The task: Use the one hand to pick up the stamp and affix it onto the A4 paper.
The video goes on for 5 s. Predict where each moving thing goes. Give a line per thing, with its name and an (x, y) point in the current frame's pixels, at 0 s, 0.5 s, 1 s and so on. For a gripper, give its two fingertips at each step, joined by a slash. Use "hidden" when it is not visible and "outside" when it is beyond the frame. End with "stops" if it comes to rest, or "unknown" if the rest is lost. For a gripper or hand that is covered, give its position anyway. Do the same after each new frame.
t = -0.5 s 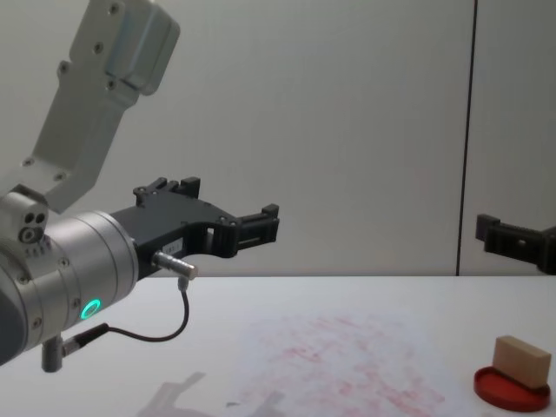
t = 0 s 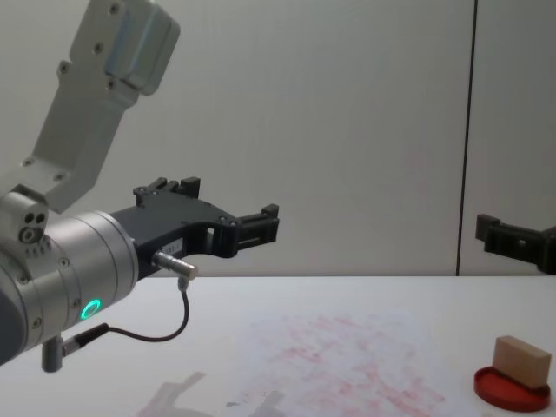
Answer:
wooden block stamp: (522, 362) (522, 362) (522, 362) (522, 362) (522, 362) (522, 362) (510, 355) (461, 330) (425, 333) (408, 353) (412, 344)
right gripper: (485, 226)/(554, 205) (488, 257)/(554, 237) (491, 288)/(554, 268) (490, 325)/(554, 308) (490, 350)/(550, 335) (504, 357)/(539, 348) (506, 347)/(526, 341) (458, 322)/(479, 315) (421, 326)/(441, 319) (402, 346)/(422, 338) (405, 337)/(425, 330)

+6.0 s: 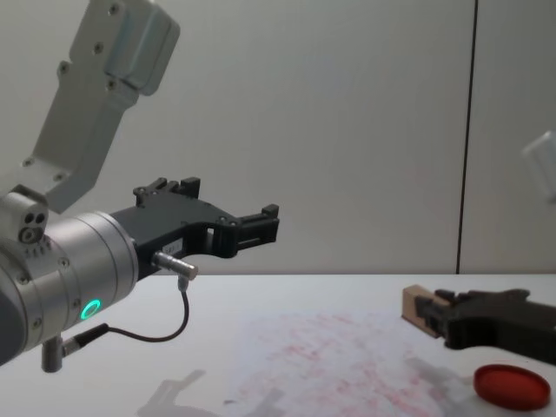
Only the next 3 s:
wooden block stamp: (427, 312) (474, 305) (496, 321) (510, 343) (521, 360) (526, 368) (526, 370)
right gripper: (420, 306)/(440, 299) (469, 299)/(490, 292) (491, 314)/(511, 307) (506, 336)/(526, 329) (517, 354)/(535, 346) (503, 364)/(539, 348) (488, 328)/(549, 302)

